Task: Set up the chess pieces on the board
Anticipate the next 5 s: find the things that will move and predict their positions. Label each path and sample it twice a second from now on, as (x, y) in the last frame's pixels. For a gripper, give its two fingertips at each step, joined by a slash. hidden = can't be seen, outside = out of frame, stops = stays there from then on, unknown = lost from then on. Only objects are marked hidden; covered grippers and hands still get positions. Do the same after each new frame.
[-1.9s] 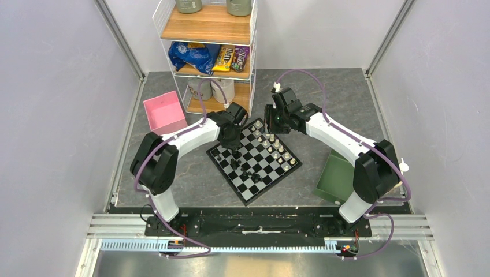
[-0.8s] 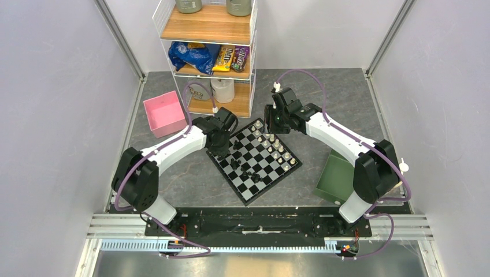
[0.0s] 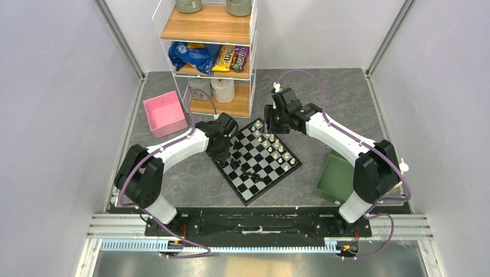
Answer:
robot's left gripper: (223, 161)/(224, 161) (220, 160)/(227, 160) (224, 152)/(231, 152) (228, 155)/(235, 156) (230, 158)/(234, 158) (231, 158)/(233, 158) (228, 160)/(230, 160) (227, 165)/(229, 165) (226, 165)/(229, 165) (224, 163)/(231, 164) (225, 158)/(234, 159)

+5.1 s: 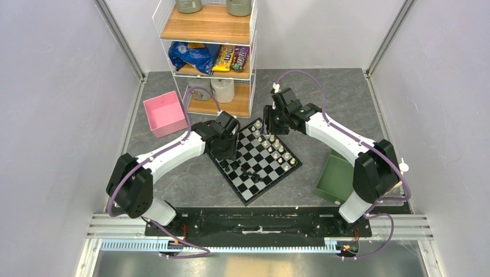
robot's left gripper: (226, 158)/(235, 159) (231, 161)/(238, 162) (234, 164)/(237, 165) (236, 165)/(238, 166) (234, 168)/(236, 168) (232, 170)/(234, 170) (231, 171)/(233, 172) (229, 171)/(236, 172) (229, 136)/(246, 139) (196, 96)/(217, 91) (168, 128)/(188, 117)
robot's right gripper: (261, 133)/(271, 133) (261, 133)/(271, 133) (261, 133)/(271, 133) (261, 133)/(271, 134) (262, 135)/(271, 135) (262, 135)/(271, 135) (262, 135)/(271, 135) (262, 135)/(271, 136) (262, 135)/(272, 136) (251, 141)/(261, 139) (235, 153)/(245, 150)

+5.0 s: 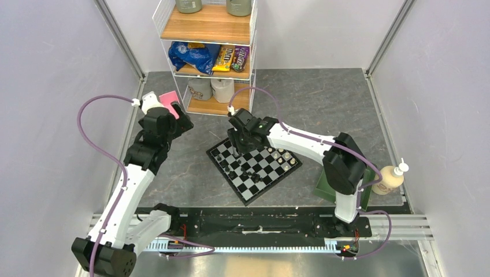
black chess piece: (250, 174) (250, 174) (250, 174) (250, 174) (250, 174) (250, 174) (249, 174) (242, 177) (238, 180) stops
robot's right gripper: (235, 153)/(244, 150) (236, 156)/(244, 153) (239, 170)/(245, 167) (240, 171)/(245, 168) (242, 172)/(246, 170) (243, 171)/(245, 170) (243, 171)/(244, 171) (237, 175)/(238, 175) (237, 178)/(238, 178) stops

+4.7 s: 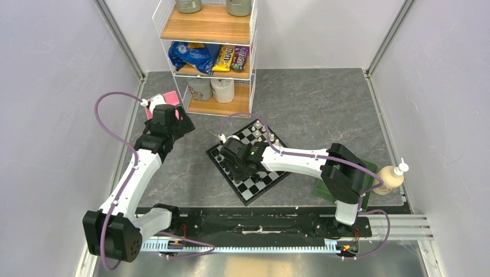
black chess piece: (256, 176) (256, 176) (256, 176) (256, 176) (256, 176) (254, 177) (250, 181) (246, 185) (243, 187) stops
robot's right gripper: (235, 179)/(238, 178) (238, 172)/(244, 169) (252, 169)/(258, 166) (251, 172)/(256, 170) (252, 174)/(256, 173) (252, 174)/(255, 173) (253, 172)/(256, 171) (246, 182)/(248, 180) (241, 188)/(244, 186) (239, 188)/(244, 185) (240, 176)/(248, 171)

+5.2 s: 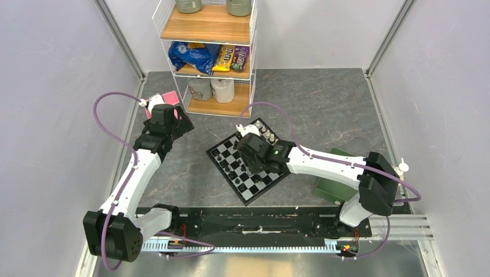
black chess piece: (256, 180) (256, 180) (256, 180) (256, 180) (251, 189) (249, 193) stops
robot's right gripper: (248, 169)/(255, 165) (252, 178)/(257, 176) (254, 180)/(258, 178) (255, 179)/(256, 179) (250, 188)/(251, 187) (248, 192)/(248, 191) (247, 192)/(247, 192) (245, 195)/(249, 192) (244, 181)/(251, 176) (235, 143)/(243, 140) (235, 136)/(240, 135)

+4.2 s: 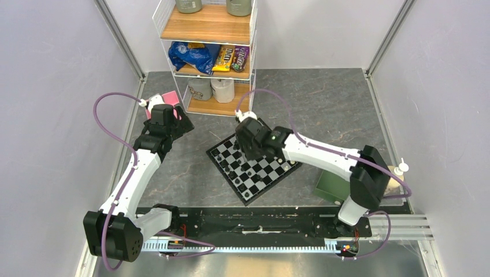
black chess pawn: (237, 142) (237, 142) (237, 142) (237, 142) (237, 142) (233, 142) (227, 144) (224, 146) stops
robot's right gripper: (244, 156)/(251, 153) (234, 140)/(240, 138) (234, 138)/(239, 136) (234, 141)/(237, 140) (234, 141)/(237, 140) (235, 141)/(235, 141) (223, 144)/(223, 144) (222, 146)/(223, 146) (221, 147)/(222, 147) (219, 148)/(225, 145) (225, 141)/(232, 137)

